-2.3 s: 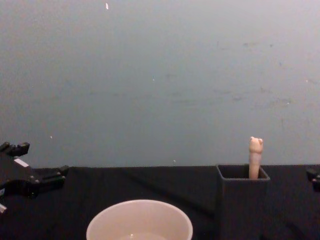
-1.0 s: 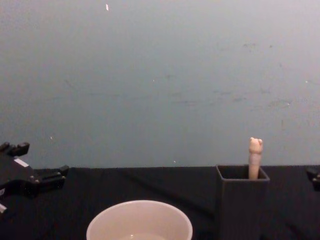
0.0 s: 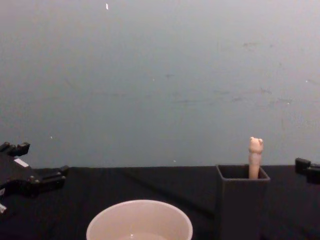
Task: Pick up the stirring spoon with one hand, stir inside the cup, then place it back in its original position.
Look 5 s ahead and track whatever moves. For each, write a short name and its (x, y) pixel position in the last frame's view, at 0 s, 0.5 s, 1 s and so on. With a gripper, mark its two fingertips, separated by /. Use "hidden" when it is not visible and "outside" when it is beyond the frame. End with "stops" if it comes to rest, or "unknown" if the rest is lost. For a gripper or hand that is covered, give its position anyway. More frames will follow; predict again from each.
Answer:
spoon with bear-shaped handle: (251, 196) (251, 196) (251, 196) (251, 196) (251, 196) (251, 196) (253, 195) (258, 194) (258, 191) (258, 182) (260, 162)
black square utensil holder: (241, 207) (241, 207) (241, 207) (241, 207) (241, 207) (241, 207) (242, 206) (247, 203) (248, 204) (246, 206) (241, 207)
robot's right gripper: (300, 165)/outside (275, 162)/(309, 148) (253, 161)/(287, 149) (242, 159)/(275, 147) (239, 156)/(273, 145) (239, 156)/(273, 145) (243, 154)/(267, 146) (252, 152)/(261, 149) (253, 152)/(260, 150) (251, 141)/(259, 139) (258, 116)/(265, 116)

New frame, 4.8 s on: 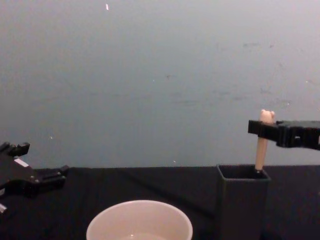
spoon with bear-shaped handle: (258, 170) (262, 148) (261, 121) (246, 106) (214, 125) (191, 157) (180, 178) (178, 184) (177, 184) (173, 184) (153, 194)
robot's right gripper: (254, 127)/(261, 126) (262, 103)/(269, 103) (264, 75)/(271, 77) (248, 59)/(255, 62) (211, 77)/(218, 78) (187, 108)/(194, 108) (172, 130)/(180, 129) (170, 136)/(177, 135) (170, 136)/(178, 135) (168, 133)/(175, 132) (143, 140)/(151, 139)

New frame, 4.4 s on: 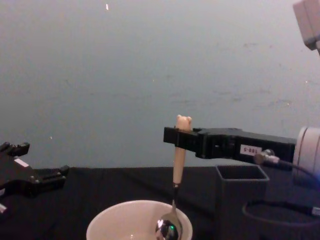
spoon with bear-shaped handle: (177, 182) (157, 192) (137, 201) (123, 207) (135, 200) (157, 200) (161, 212) (141, 209) (121, 206) (146, 200) (162, 197)
robot's right gripper: (169, 134)/(177, 133) (148, 137)/(156, 136) (121, 156)/(129, 154) (110, 163)/(118, 160) (125, 158)/(133, 155) (151, 154)/(159, 151) (150, 168)/(158, 165) (119, 172)/(128, 169) (111, 161)/(119, 159) (135, 151)/(143, 149) (160, 154)/(167, 152)

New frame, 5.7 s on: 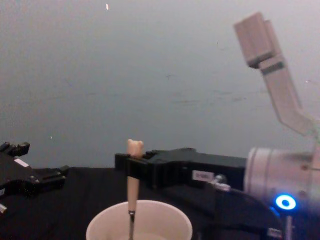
spoon with bear-shaped handle: (132, 209) (145, 206) (157, 203) (155, 203) (136, 204) (141, 190) (160, 196) (151, 200) (155, 163) (175, 134) (203, 112)
robot's right gripper: (120, 161)/(129, 158) (121, 148)/(129, 145) (149, 146)/(157, 144) (143, 162)/(150, 158) (118, 158)/(127, 154) (128, 146)/(136, 143) (152, 153)/(159, 150) (138, 154)/(146, 151) (149, 113)/(158, 113) (168, 89)/(176, 90) (208, 63)/(216, 65)

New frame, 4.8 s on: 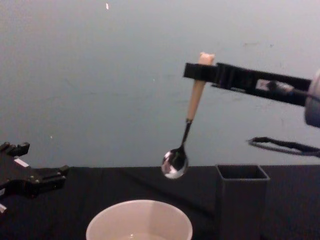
spoon with bear-shaped handle: (190, 118) (223, 104) (249, 106) (258, 123) (255, 149) (250, 169) (248, 180) (247, 189) (247, 191) (247, 193) (248, 196)
robot's right gripper: (189, 72)/(197, 74) (226, 58)/(234, 60) (253, 61)/(261, 63) (262, 78)/(270, 79) (251, 107)/(259, 107) (245, 128)/(253, 127) (243, 140)/(251, 140) (243, 150)/(251, 149) (244, 153)/(252, 152) (244, 152)/(252, 151) (236, 152)/(256, 150)

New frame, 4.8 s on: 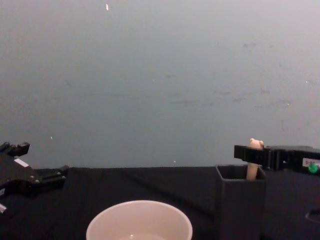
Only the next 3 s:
robot's right gripper: (240, 152)/(253, 151) (232, 153)/(260, 150) (231, 129)/(266, 127) (272, 87)/(315, 88) (284, 153)/outside (285, 156)/outside (284, 155)/outside

